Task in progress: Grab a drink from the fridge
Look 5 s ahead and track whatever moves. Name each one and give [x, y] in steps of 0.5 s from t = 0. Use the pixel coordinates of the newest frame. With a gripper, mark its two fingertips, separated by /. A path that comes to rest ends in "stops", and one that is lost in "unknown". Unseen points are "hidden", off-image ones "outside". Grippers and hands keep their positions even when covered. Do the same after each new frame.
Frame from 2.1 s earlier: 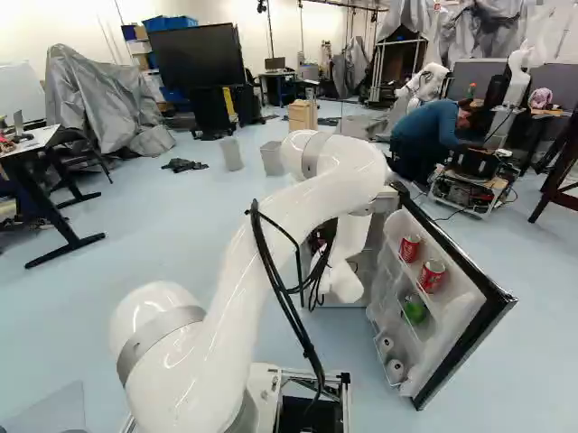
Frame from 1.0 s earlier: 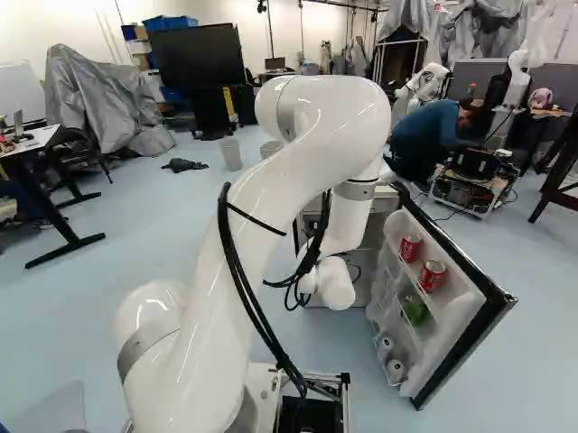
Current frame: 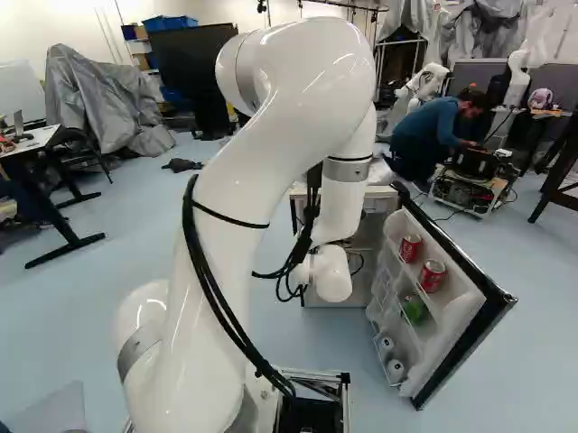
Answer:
robot gripper: [315, 234]/[331, 232] [316, 228]/[332, 226] [318, 223]/[334, 222] [319, 217]/[336, 216] [320, 211]/[337, 210] [322, 204]/[339, 204] [323, 194]/[340, 194] [325, 186]/[342, 186] [326, 179]/[342, 179] [326, 175]/[341, 175] [326, 173]/[341, 173]

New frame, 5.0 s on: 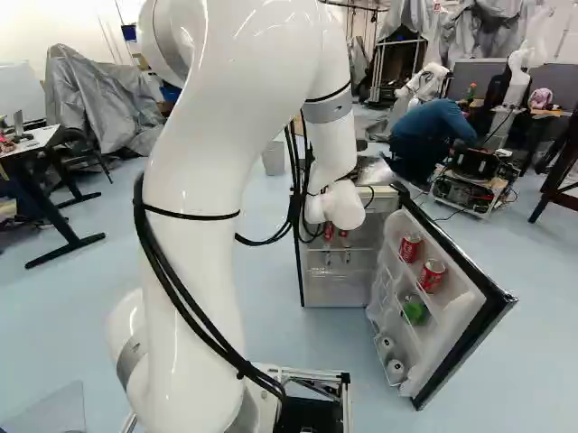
robot gripper: [326, 173]/[341, 173] [322, 173]/[345, 173] [312, 173]/[355, 173] [313, 174]/[359, 174] [320, 174]/[368, 172] [341, 176]/[389, 177] [368, 182]/[416, 194] [395, 189]/[442, 214] [419, 192]/[467, 229] [437, 193]/[485, 235] [445, 196]/[490, 240]

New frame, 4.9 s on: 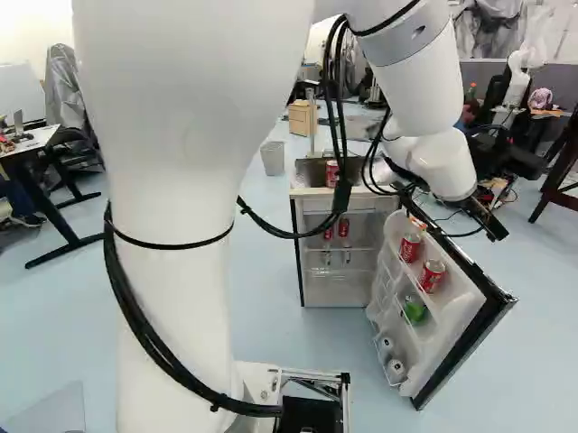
black mini fridge door: [434, 300] [434, 300] [434, 300] [434, 300] [434, 300] [434, 300] [434, 300] [433, 300] [423, 301] [410, 300] [392, 297]
robot gripper: [445, 195]/[492, 239] [444, 199]/[483, 242] [442, 202]/[473, 244] [449, 206]/[476, 249] [459, 213]/[489, 254] [458, 216]/[486, 259] [453, 220]/[481, 262] [448, 222]/[477, 265] [437, 221]/[465, 265] [427, 221]/[454, 265] [417, 221]/[443, 264]

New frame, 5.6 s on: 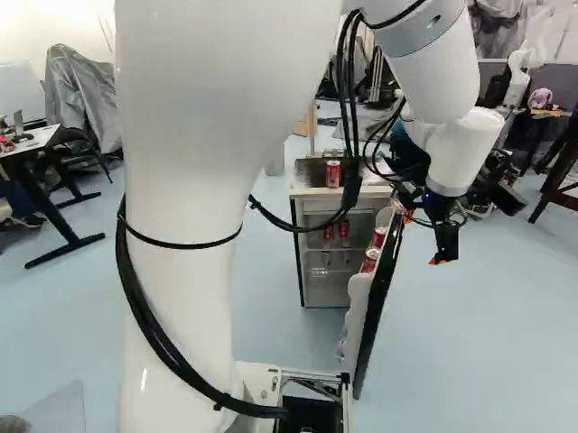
black mini fridge door: [371, 294] [366, 286] [362, 281] [359, 277] [357, 274] [354, 270] [350, 265] [348, 262] stops
robot gripper: [405, 221]/[431, 263] [396, 221]/[421, 262] [386, 221]/[410, 262] [375, 221]/[399, 261] [363, 220]/[387, 259] [350, 218]/[375, 255] [337, 214]/[363, 249] [328, 216]/[355, 249] [335, 224]/[366, 258] [340, 238]/[380, 268] [333, 244]/[378, 263]

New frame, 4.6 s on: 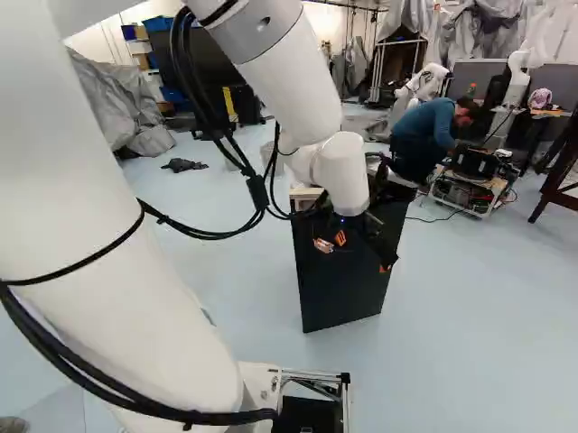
robot gripper: [340, 241]/[383, 270] [331, 245]/[377, 261] [323, 243]/[371, 251] [317, 233]/[363, 240] [311, 223]/[355, 228] [309, 218]/[352, 222] [308, 216]/[351, 220] [308, 214]/[351, 218] [307, 211]/[349, 216] stops

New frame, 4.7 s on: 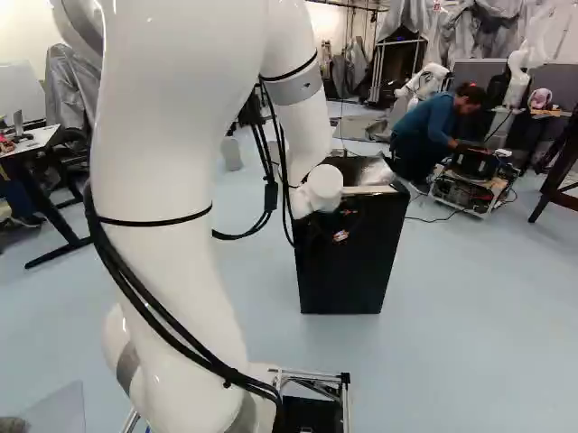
robot gripper: [306, 207]/[347, 212] [305, 211]/[347, 216] [310, 219]/[352, 219] [311, 218]/[352, 218] [311, 217]/[352, 216] [312, 216]/[352, 215] [309, 218]/[351, 217] [303, 211]/[348, 212] [299, 195]/[346, 196] [298, 179]/[346, 177] [304, 175]/[349, 174]

